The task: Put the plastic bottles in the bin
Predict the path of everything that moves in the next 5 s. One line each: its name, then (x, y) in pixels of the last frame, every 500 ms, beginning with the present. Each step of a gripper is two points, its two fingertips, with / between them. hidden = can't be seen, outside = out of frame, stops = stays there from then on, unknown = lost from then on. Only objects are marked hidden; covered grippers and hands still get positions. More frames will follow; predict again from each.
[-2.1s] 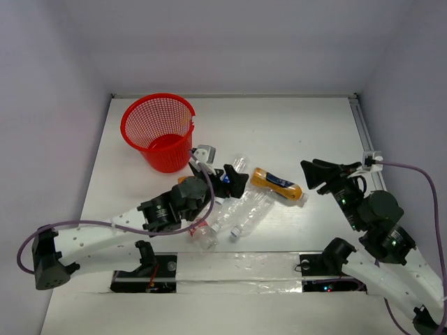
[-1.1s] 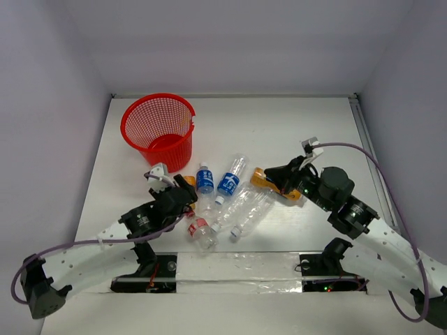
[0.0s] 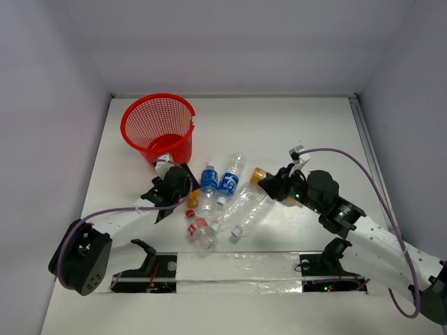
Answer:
small orange juice bottle: (190, 191) (189, 191) (183, 172) (175, 135) (165, 114) (165, 128) (165, 142) hidden (164, 153) (166, 149) (171, 143)
blue-label water bottle: (230, 179) (230, 179) (230, 179) (230, 179) (231, 177) (232, 171) (232, 166) (229, 134) (221, 93) (184, 97) (157, 133)
blue-label water bottle: (208, 188) (208, 188) (208, 188) (208, 188) (209, 188) (209, 188) (209, 188) (213, 190) (217, 191) stops
left gripper: (170, 177)/(198, 187) (175, 181)/(196, 187) (169, 160)/(189, 168) (157, 121)/(182, 131) (146, 99)/(172, 108) (137, 102)/(167, 98) (128, 106)/(162, 88) (143, 130)/(172, 120) (173, 161)/(195, 170) (189, 168)/(209, 182) (202, 172)/(221, 185)
right gripper: (258, 183)/(265, 176) (249, 188)/(266, 174) (234, 177)/(248, 165) (227, 168)/(242, 168) (226, 169)/(241, 169) (226, 163)/(241, 164) (226, 157)/(242, 159) (224, 123)/(240, 132) (217, 81)/(234, 94) (187, 77)/(205, 91) (179, 94)/(198, 108)

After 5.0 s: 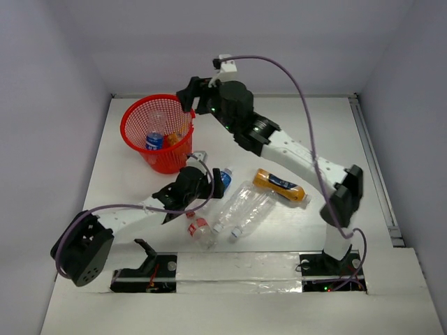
blue-label water bottle: (156, 135) (168, 140) (170, 141) (170, 141) (170, 141) (170, 141) (170, 141) (170, 141) hidden (170, 141) (170, 141)
blue-label water bottle: (217, 189) (214, 185) (210, 173) (189, 139) (159, 102) (160, 121) (163, 135) stops
red-label cola bottle: (201, 231) (201, 231) (201, 231) (201, 231) (201, 231) (194, 237) (187, 231) (180, 196) (169, 126) (163, 113) (170, 129)
left gripper: (203, 172)/(222, 186) (206, 176)/(227, 182) (201, 161)/(222, 168) (178, 127)/(201, 132) (141, 96)/(166, 92) (124, 102)/(158, 86) (125, 103)/(160, 90) (139, 104)/(163, 105) (155, 128)/(162, 126) (159, 140)/(168, 137) (175, 147)/(183, 146)
right gripper: (179, 96)/(198, 109) (220, 127)/(243, 146) (241, 157)/(259, 171) (233, 192)/(235, 188) (203, 239)/(189, 217) (197, 249)/(180, 229) (195, 241)/(179, 220) (189, 210)/(181, 188) (172, 141)/(179, 121) (161, 123)/(168, 100) (178, 120)/(184, 101)

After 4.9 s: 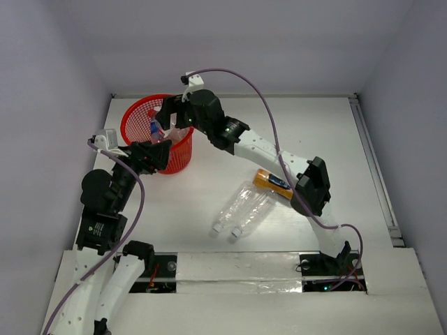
clear unlabelled bottle: (234, 207) (234, 207) (234, 207) (232, 207) (225, 197) (207, 147) (145, 113) (130, 111) (137, 123) (142, 130) (142, 130)
left gripper: (163, 143)/(171, 141) (209, 158)/(216, 159) (233, 179)/(248, 185) (231, 190)/(249, 200) (222, 177)/(241, 184) (195, 125)/(218, 133) (126, 98)/(149, 95) (103, 97)/(134, 83) (106, 109)/(144, 90) (110, 111)/(153, 89) (134, 95)/(158, 98)
right gripper: (161, 126)/(168, 101) (224, 104)/(229, 100) (253, 152)/(267, 162) (261, 191)/(281, 202) (262, 205)/(280, 211) (257, 205)/(272, 209) (252, 208)/(267, 212) (247, 207)/(263, 210) (243, 205)/(259, 208) (240, 209)/(257, 210) (236, 207)/(252, 207)

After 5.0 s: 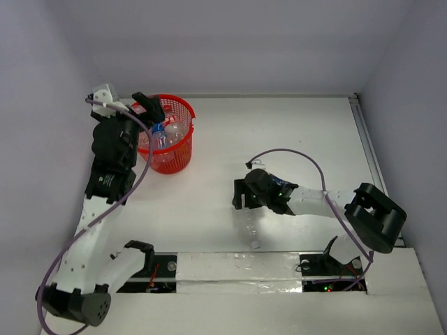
clear unlabelled bottle: (249, 218) (230, 174) (181, 128) (153, 107) (150, 130) (147, 131) stops
left gripper: (135, 94)/(158, 98) (152, 151)/(160, 149) (146, 159)/(160, 160) (145, 165)/(163, 167) (144, 163)/(162, 166) (142, 158)/(162, 159) (166, 146)/(175, 147) (236, 160)/(244, 161) (275, 172)/(295, 168) (293, 179)/(311, 188) (295, 179)/(308, 192)
right gripper: (236, 207)/(252, 207) (217, 156)/(237, 165) (172, 108)/(190, 124) (143, 88)/(160, 107) (136, 121)/(153, 132) (135, 125)/(155, 137) (194, 105)/(201, 104) (282, 127)/(289, 126) (311, 157)/(327, 157) (317, 162)/(333, 161) (333, 164)/(347, 163)

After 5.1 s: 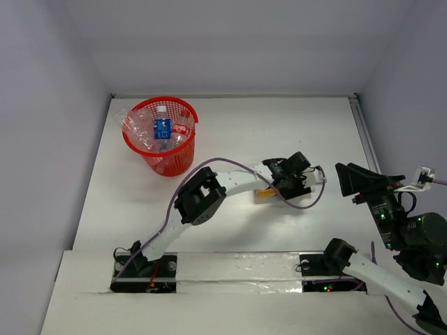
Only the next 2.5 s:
large orange bottle with dark label: (283, 191) (239, 149) (170, 100) (168, 116) (168, 120) (167, 121)
left gripper: (295, 179)/(307, 193) (245, 137)/(259, 146) (160, 96)/(180, 97) (146, 99)/(181, 101) (131, 93)/(176, 87) (128, 106)/(160, 101)
right gripper: (336, 165)/(350, 163) (313, 166)/(328, 163) (270, 170)/(286, 165) (270, 170)/(285, 164) (270, 169)/(286, 163) (302, 164)/(310, 160)

